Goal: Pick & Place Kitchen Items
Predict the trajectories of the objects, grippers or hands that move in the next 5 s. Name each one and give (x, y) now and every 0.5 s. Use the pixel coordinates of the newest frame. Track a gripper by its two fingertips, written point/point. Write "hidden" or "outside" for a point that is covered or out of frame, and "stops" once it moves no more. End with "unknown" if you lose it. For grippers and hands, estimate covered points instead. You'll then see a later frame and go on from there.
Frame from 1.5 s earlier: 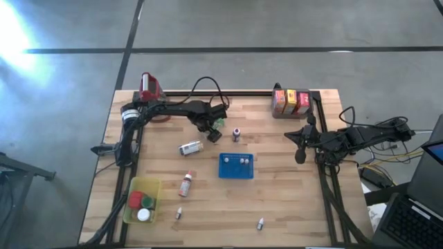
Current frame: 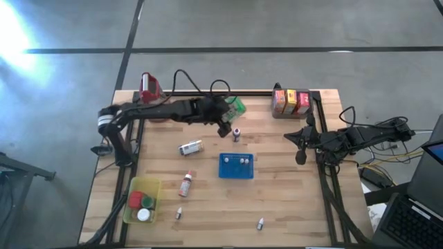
green packet: (233, 110) (248, 120) (258, 127) (261, 126) (266, 118) (273, 111) (277, 108) (278, 107) (279, 107) stops
robot's left gripper: (221, 110)/(229, 123) (243, 115)/(248, 131) (255, 123)/(258, 141) (254, 116)/(259, 133) (261, 108)/(268, 125) (261, 98)/(271, 113) (265, 100)/(275, 116) (268, 99)/(278, 115) stops
robot's right gripper: (284, 136)/(284, 136) (282, 131)/(282, 131) (286, 137)/(286, 136) (292, 129)/(294, 123) (290, 121)/(297, 111) (289, 115)/(299, 104) (288, 114)/(299, 103) (284, 115)/(296, 104) (283, 113)/(296, 102) (283, 112)/(296, 102) (283, 108)/(295, 100)

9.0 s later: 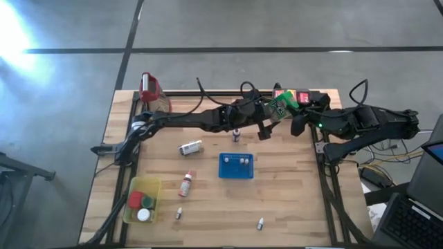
green packet: (282, 106) (282, 103) (282, 101) (287, 101) (293, 102) (304, 100) (316, 98) (323, 97) (320, 99) hidden hidden
robot's left gripper: (273, 101)/(279, 121) (270, 100)/(275, 119) (259, 91)/(267, 109) (252, 91)/(260, 108) (245, 93)/(256, 109) (224, 98)/(236, 113) (223, 101)/(234, 116) stops
robot's right gripper: (288, 106)/(291, 103) (288, 106)/(291, 104) (290, 106)/(294, 103) (295, 104)/(297, 102) (300, 106)/(303, 104) (311, 102)/(315, 101) (320, 99)/(325, 99) (327, 98)/(331, 98) (328, 102)/(332, 102) (319, 102)/(324, 102) (312, 101)/(315, 101)

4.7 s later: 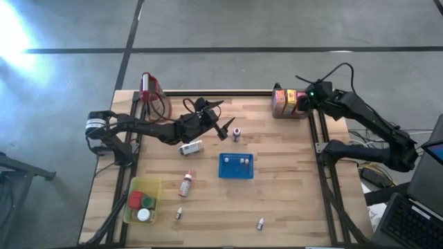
robot's right gripper: (314, 100)/(319, 100) (310, 102)/(314, 102) (309, 103)/(312, 103) (307, 104)/(313, 104) (305, 104)/(313, 104) (304, 98)/(314, 99) (312, 101)/(312, 101) (312, 100)/(312, 100) (310, 105)/(310, 105) (315, 101)/(315, 101) (312, 99)/(312, 99)

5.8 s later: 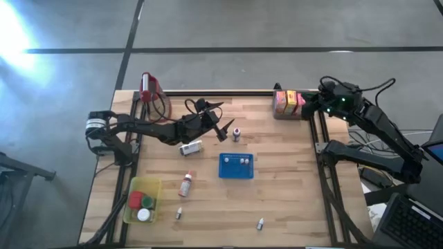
robot's left gripper: (223, 103)/(233, 118) (223, 104)/(234, 118) (216, 106)/(227, 121) (212, 107)/(223, 121) (213, 108)/(224, 122) (218, 110)/(227, 125) (222, 111)/(230, 126) (210, 119)/(218, 135) (206, 142)/(214, 159) (191, 173)/(203, 187) (175, 202)/(190, 211)
robot's right gripper: (301, 95)/(301, 95) (295, 105)/(295, 105) (316, 123)/(316, 123) (325, 127)/(325, 127) (319, 130)/(319, 130) stops

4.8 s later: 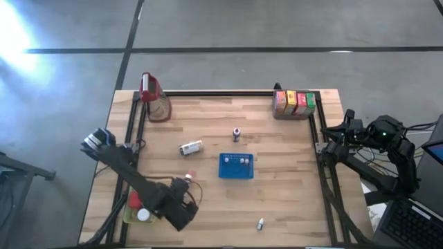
small white-capped dropper bottle: hidden hidden hidden (179, 214) hidden hidden hidden hidden hidden hidden (245, 200)
robot's left gripper: (176, 195)/(192, 205) (171, 207)/(187, 216) (171, 201)/(187, 210) (174, 205)/(186, 212) (177, 206)/(186, 211) (178, 208)/(184, 212) (178, 210)/(182, 212) (179, 210)/(182, 212) (186, 209)/(189, 211) (231, 197)/(233, 201) (251, 196)/(251, 201)

